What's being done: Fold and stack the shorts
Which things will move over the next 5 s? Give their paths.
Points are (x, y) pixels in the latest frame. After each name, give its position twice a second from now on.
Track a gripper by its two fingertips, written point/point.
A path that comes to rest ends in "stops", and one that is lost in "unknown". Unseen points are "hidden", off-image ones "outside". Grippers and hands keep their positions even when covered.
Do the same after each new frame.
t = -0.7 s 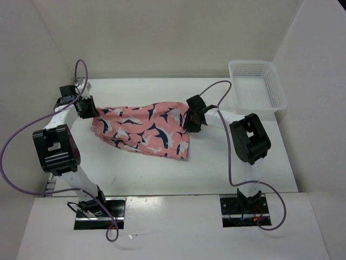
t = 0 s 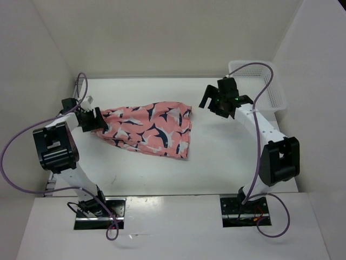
pink shark-print shorts: (149, 129) (149, 129) (133, 121) (140, 122) (155, 128) (162, 134) (159, 132) (155, 128) (153, 124) (158, 126) (159, 130)
robot's left gripper: (97, 128)/(107, 126) (102, 128)/(102, 128) (88, 103)/(88, 103) (113, 99)/(113, 99) (138, 100)/(138, 100) (142, 112)/(142, 112) (136, 102)/(136, 102) (129, 100)/(129, 100) (122, 100)/(122, 100) (119, 121)/(119, 121) (120, 122)/(120, 122)
robot's right gripper: (200, 106)/(215, 113) (202, 112)/(217, 118) (203, 111)/(219, 118) (203, 112)/(218, 119) (203, 116)/(219, 123) (201, 122)/(215, 127) (185, 145)/(192, 148) (184, 139)/(184, 139) (181, 127)/(181, 127) (186, 115)/(200, 119) (150, 137)/(150, 137)

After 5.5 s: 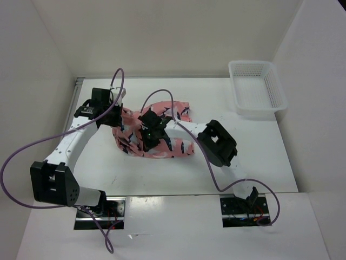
pink shark-print shorts: (158, 132) (157, 131) (156, 128) (161, 128) (165, 130) stops
robot's left gripper: (120, 122)/(120, 122) (120, 118)/(120, 118) (121, 112)/(121, 112) (143, 107)/(143, 107) (172, 120)/(173, 121) (175, 103)/(184, 111) (145, 107)/(156, 113) (146, 122)/(147, 123) (153, 132)/(153, 132) (149, 119)/(158, 125) (137, 98)/(150, 105)
robot's right gripper: (144, 151)/(144, 151) (173, 115)/(181, 116) (187, 128)/(192, 129) (187, 129)/(187, 129) (186, 129)/(186, 129) (185, 128)/(188, 129) (204, 114)/(220, 120) (174, 118)/(174, 118) (176, 130)/(176, 130) (172, 112)/(188, 114) (234, 85)/(251, 95)

